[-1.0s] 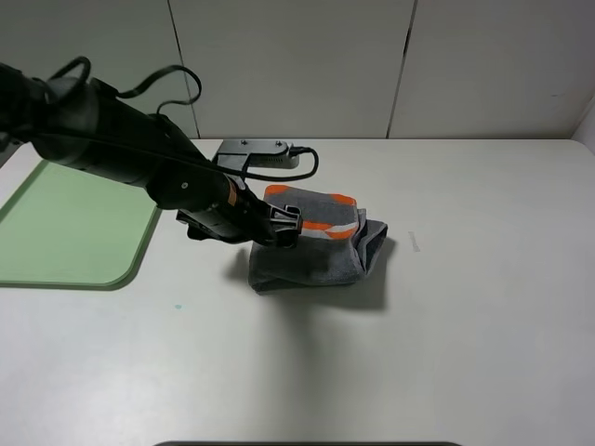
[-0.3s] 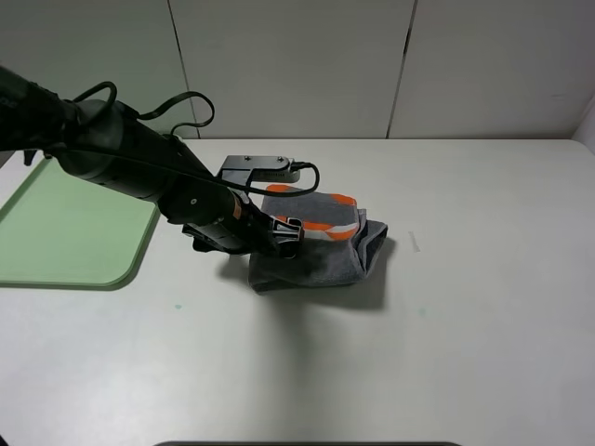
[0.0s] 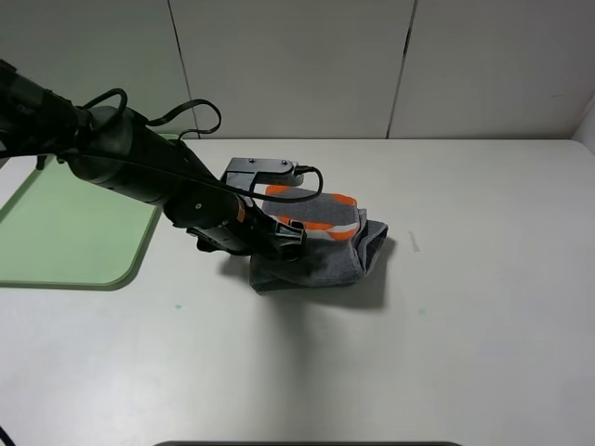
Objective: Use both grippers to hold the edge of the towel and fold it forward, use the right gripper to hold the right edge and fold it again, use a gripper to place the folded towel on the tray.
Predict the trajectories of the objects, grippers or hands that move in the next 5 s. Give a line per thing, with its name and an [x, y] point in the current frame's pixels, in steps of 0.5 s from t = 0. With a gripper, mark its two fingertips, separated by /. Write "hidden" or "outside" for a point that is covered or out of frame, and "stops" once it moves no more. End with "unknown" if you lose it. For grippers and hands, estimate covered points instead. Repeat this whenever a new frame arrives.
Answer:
grey towel with orange and white stripes: [313, 240] [312, 238] [311, 235] [258, 225] [206, 215] [156, 205] [114, 199] [83, 197] [79, 204] [76, 212] [74, 215]
black robot gripper: [294, 256]/[261, 251] [296, 257]/[276, 257] [297, 260]/[290, 262] [243, 238]/[237, 241] [190, 217]/[183, 219] [139, 202]/[132, 205] [97, 196]/[90, 199] [68, 194]/[57, 195] [72, 195]/[42, 192] [77, 196]/[26, 189] [60, 189]/[13, 180]

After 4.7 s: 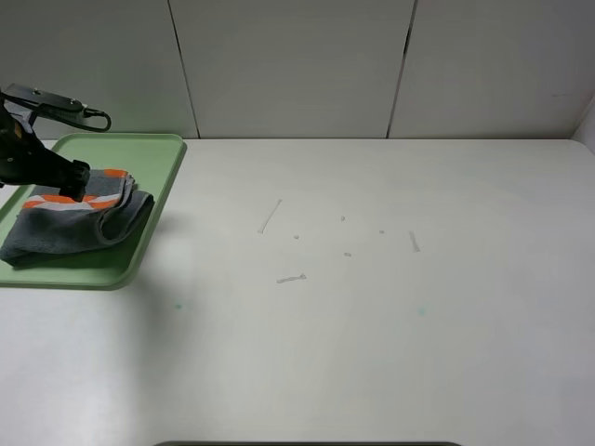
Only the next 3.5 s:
black robot gripper: [78, 197]/[20, 188] [50, 184]/[9, 176] outside outside outside outside outside outside

